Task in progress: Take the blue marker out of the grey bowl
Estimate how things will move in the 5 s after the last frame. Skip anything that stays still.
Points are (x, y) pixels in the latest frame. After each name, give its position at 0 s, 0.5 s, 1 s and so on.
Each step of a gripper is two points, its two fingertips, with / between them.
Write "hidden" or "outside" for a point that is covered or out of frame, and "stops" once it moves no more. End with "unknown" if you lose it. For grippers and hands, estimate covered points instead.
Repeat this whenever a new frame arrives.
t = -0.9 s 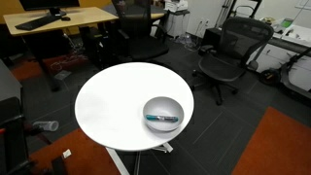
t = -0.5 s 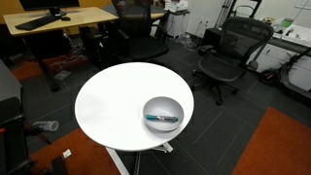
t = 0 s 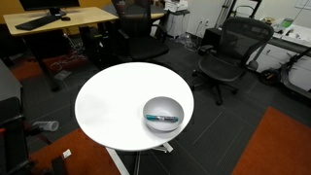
gripper: outside outside (120, 16)/(116, 7) (133, 45)/(132, 30) (146, 69)/(146, 50) (150, 92)/(152, 72) (154, 101)/(157, 82) (156, 112)/(159, 93) (161, 119)/(163, 101) (165, 124)/(166, 106) (167, 126)/(168, 110)

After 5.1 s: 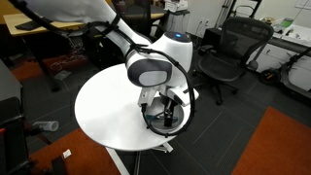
blue marker: (162, 118) (162, 118) (164, 116) (164, 96) (158, 78) (153, 65) (149, 61) (149, 72) (149, 82) (149, 88) (149, 89)
gripper: (168, 126)/(168, 112) (169, 123)/(169, 118) (170, 120)/(170, 116) (175, 101)/(174, 97) (163, 75)/(162, 72) (154, 58)/(153, 56) (158, 60)/(157, 58) (159, 71)/(158, 69) (155, 81)/(155, 79) (157, 82)/(155, 76) (165, 71)/(160, 61)

